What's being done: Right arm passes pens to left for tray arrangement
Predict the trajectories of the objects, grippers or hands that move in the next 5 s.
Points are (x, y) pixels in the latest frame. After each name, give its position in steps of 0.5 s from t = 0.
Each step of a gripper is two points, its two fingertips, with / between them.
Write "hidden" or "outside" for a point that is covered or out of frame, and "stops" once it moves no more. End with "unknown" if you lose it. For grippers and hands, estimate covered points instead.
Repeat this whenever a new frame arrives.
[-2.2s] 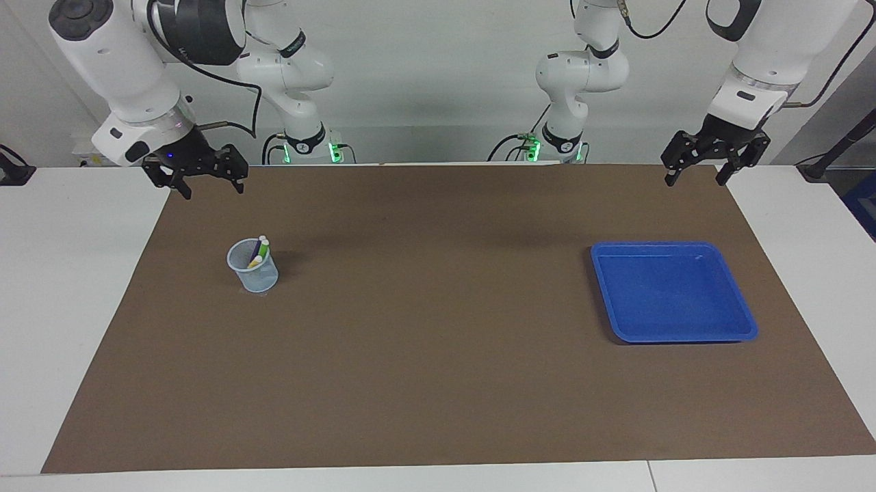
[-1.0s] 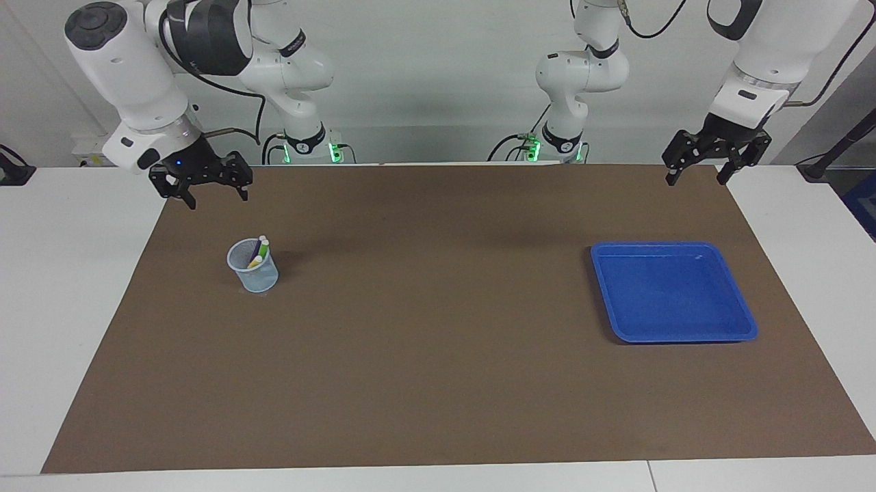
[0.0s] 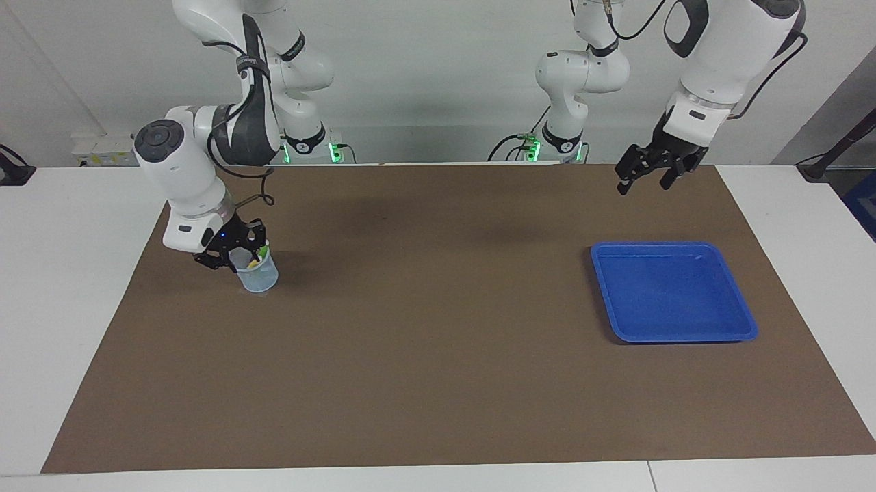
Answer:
yellow pen: (255, 262) (255, 262) (255, 262) (255, 262) (255, 263) (249, 254) (248, 220) (283, 188) (376, 193) (449, 194) (456, 196)
robot's left gripper: (625, 191)/(664, 185) (577, 186)/(604, 180) (543, 175)/(564, 166) (530, 182)/(535, 167) (513, 190)/(510, 173) (491, 195)/(487, 178) (494, 197)/(489, 179) (496, 199)/(486, 177) (503, 207)/(486, 182) (479, 202)/(463, 177) (470, 199)/(455, 178)
robot's right gripper: (235, 270)/(256, 260) (244, 267)/(265, 259) (247, 265)/(268, 257) (248, 267)/(265, 261) (249, 267)/(266, 260) (251, 264)/(258, 260) (224, 216)/(232, 211) (279, 191)/(288, 187) (364, 195)/(372, 194) (428, 189)/(433, 190) (431, 190)/(435, 191)

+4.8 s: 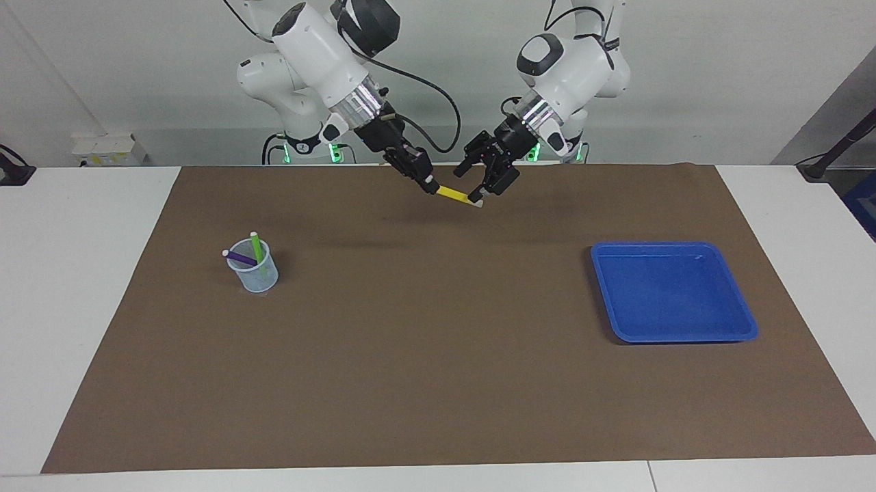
yellow pen: (456, 195) (456, 197) (456, 197) (456, 197) (456, 197) (456, 197) (456, 197) (469, 203) (540, 207) (595, 213) (624, 240)
robot's left gripper: (472, 200)/(456, 176) (466, 199)/(451, 178) (459, 198)/(444, 179) (456, 198)/(444, 184) (452, 199)/(442, 186) (450, 201)/(445, 196) (450, 201)/(446, 197) (459, 207)/(458, 203) (531, 209)/(535, 207) (588, 211)/(594, 211) (617, 236)/(623, 236)
robot's right gripper: (432, 190)/(436, 191) (431, 191)/(435, 192) (430, 191)/(435, 192) (430, 191)/(435, 192) (429, 191)/(434, 193) (429, 192)/(434, 193) (429, 192)/(434, 193) (419, 185)/(439, 189) (339, 192)/(376, 187) (260, 205)/(299, 190) (247, 211)/(269, 205)

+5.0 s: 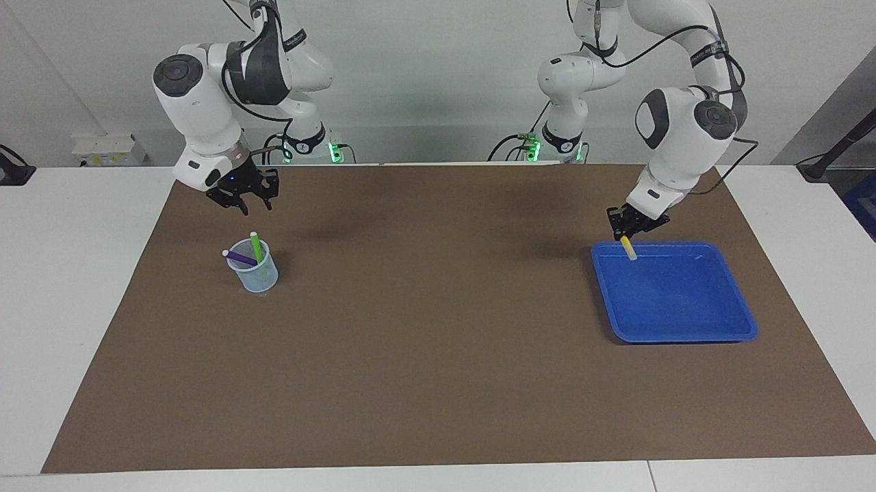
yellow pen: (626, 242) (635, 269) (635, 292) stops
green pen: (260, 257) (260, 257) (260, 257) (256, 258) (253, 248) (262, 221) (316, 208) (361, 201) (407, 203) (449, 208) (461, 202)
robot's left gripper: (618, 238)/(625, 238) (628, 267)/(635, 267) (628, 290)/(635, 290) (631, 294)/(639, 294) (620, 296)/(649, 294) (619, 290)/(652, 287) (621, 275)/(649, 264) (579, 263)/(587, 237) (549, 262)/(542, 227) (523, 240)/(514, 205) (475, 224)/(478, 196)
robot's right gripper: (247, 212)/(269, 207) (244, 233)/(265, 231) (244, 240)/(264, 238) (247, 241)/(256, 241) (243, 236)/(251, 234) (237, 201)/(245, 198) (293, 188)/(300, 184) (346, 179)/(353, 175) (388, 181)/(394, 177) (433, 185)/(439, 181) (448, 182)/(454, 178)

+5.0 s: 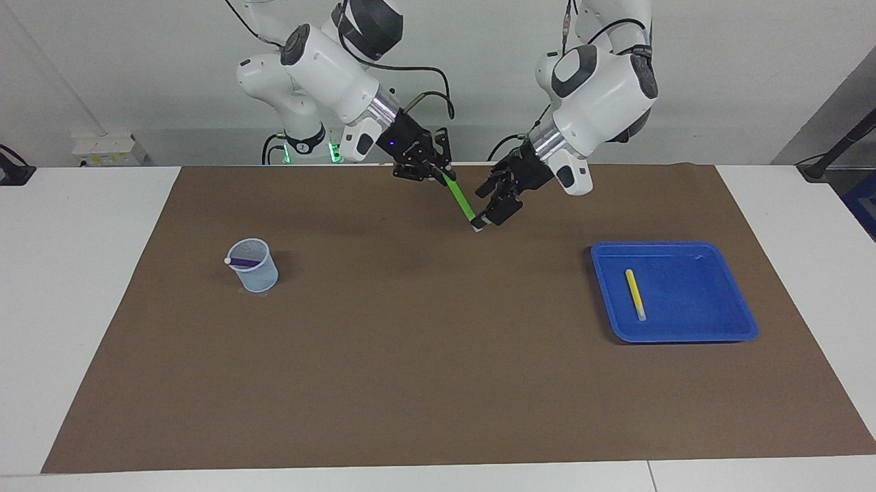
green pen: (461, 202) (461, 204) (461, 204) (462, 201) (463, 200) (465, 200) (504, 202) (576, 212) (641, 226) (668, 253) (670, 279)
robot's left gripper: (476, 224)/(479, 196) (465, 214)/(473, 190) (454, 210)/(462, 191) (455, 206)/(457, 200) (453, 204)/(456, 200) (455, 204)/(457, 200) (497, 204)/(501, 201) (568, 208)/(575, 207) (640, 219)/(647, 219) (661, 246)/(668, 246) (665, 273)/(672, 273)
robot's right gripper: (448, 182)/(454, 178) (447, 183)/(453, 179) (447, 183)/(453, 179) (446, 184)/(453, 179) (444, 184)/(452, 180) (418, 194)/(446, 178) (327, 204)/(365, 184) (256, 224)/(290, 203) (241, 245)/(258, 227) (245, 264)/(247, 244) (246, 265)/(236, 244)

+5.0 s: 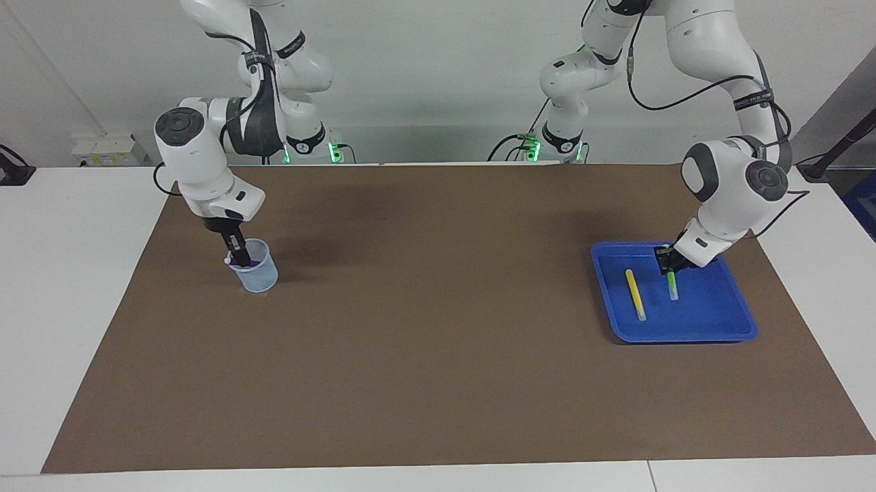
purple pen: (246, 262) (248, 262) (249, 262) (249, 262) (249, 261) (239, 236) (258, 201) (323, 185) (374, 187) (422, 196) (446, 199)
robot's left gripper: (665, 272)/(672, 272) (664, 287)/(671, 288) (655, 288)/(678, 289) (654, 287)/(684, 288) (655, 276)/(689, 275) (631, 254)/(660, 248) (588, 237)/(606, 219) (557, 233)/(559, 207) (529, 235)/(519, 204) (485, 222)/(483, 197) (456, 207)/(463, 187)
robot's right gripper: (246, 264)/(237, 243) (241, 265)/(230, 245) (232, 267)/(223, 247) (233, 266)/(226, 252) (232, 262)/(230, 257) (219, 240)/(218, 234) (228, 188)/(229, 181) (309, 173)/(313, 166) (354, 169)/(360, 164) (409, 176)/(415, 174) (440, 173)/(446, 171)

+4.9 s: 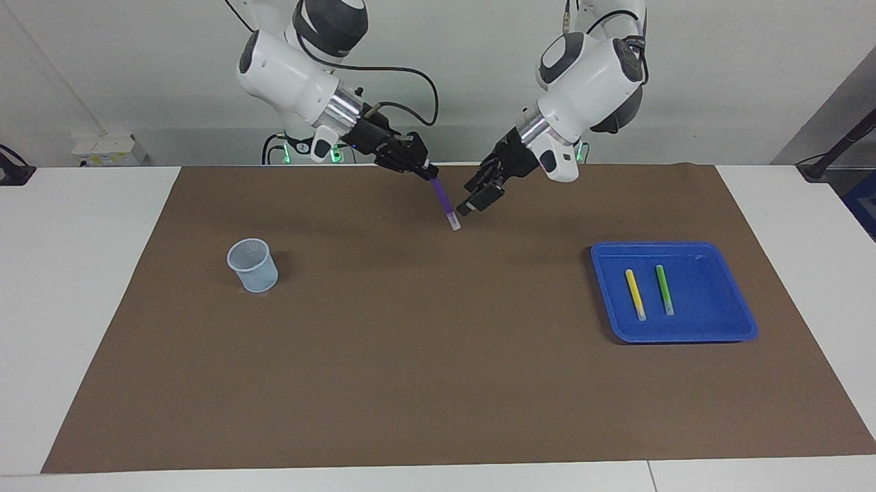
purple pen: (443, 200) (456, 195) (456, 195) (456, 195) (457, 193) (457, 193) (472, 194) (518, 199) (588, 209) (652, 221) (688, 241)
robot's left gripper: (462, 211)/(468, 190) (444, 197)/(455, 178) (449, 194)/(462, 175) (443, 195)/(455, 180) (446, 191)/(449, 187) (446, 191)/(449, 187) (454, 192)/(458, 188) (505, 198)/(511, 195) (583, 206)/(591, 205) (652, 211)/(660, 210) (686, 230)/(695, 230)
robot's right gripper: (431, 176)/(436, 174) (443, 171)/(448, 169) (443, 171)/(448, 169) (442, 171)/(448, 169) (442, 171)/(447, 169) (441, 171)/(446, 169) (425, 172)/(450, 163) (393, 184)/(428, 174) (319, 187)/(358, 181) (268, 186)/(311, 182) (207, 186)/(251, 184)

